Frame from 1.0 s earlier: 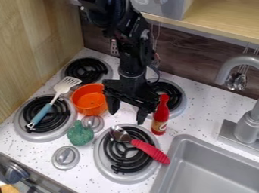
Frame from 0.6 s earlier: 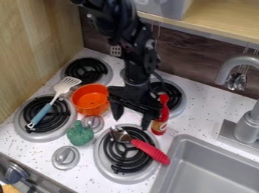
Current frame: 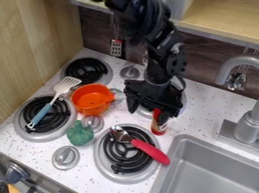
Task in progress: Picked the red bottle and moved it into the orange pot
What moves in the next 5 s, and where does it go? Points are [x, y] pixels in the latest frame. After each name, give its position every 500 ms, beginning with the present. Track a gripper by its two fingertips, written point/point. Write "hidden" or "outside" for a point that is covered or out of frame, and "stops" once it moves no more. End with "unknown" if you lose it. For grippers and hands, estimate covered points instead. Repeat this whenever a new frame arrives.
red bottle: [161, 116] [161, 116] [161, 116] [160, 116] [159, 116] [159, 116] [149, 111] [132, 94] [109, 87] [93, 84] [93, 92]
black robot gripper: [132, 113]/[160, 125] [141, 99]/[169, 111] [147, 100]/[175, 112] [148, 102]/[170, 111] [151, 106]/[164, 111] [151, 108]/[165, 113] [146, 105]/[159, 110] [129, 88]/[142, 94] [104, 80]/[118, 86] [87, 79]/[100, 85] [85, 86]/[98, 92]

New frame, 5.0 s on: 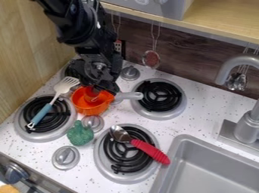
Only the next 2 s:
red bottle: [93, 92] [93, 96] [90, 98] stops
black robot gripper: [85, 86]/[98, 92] [86, 89]/[101, 96] [82, 88]/[108, 101] [87, 87]/[112, 98] [89, 89]/[114, 100]

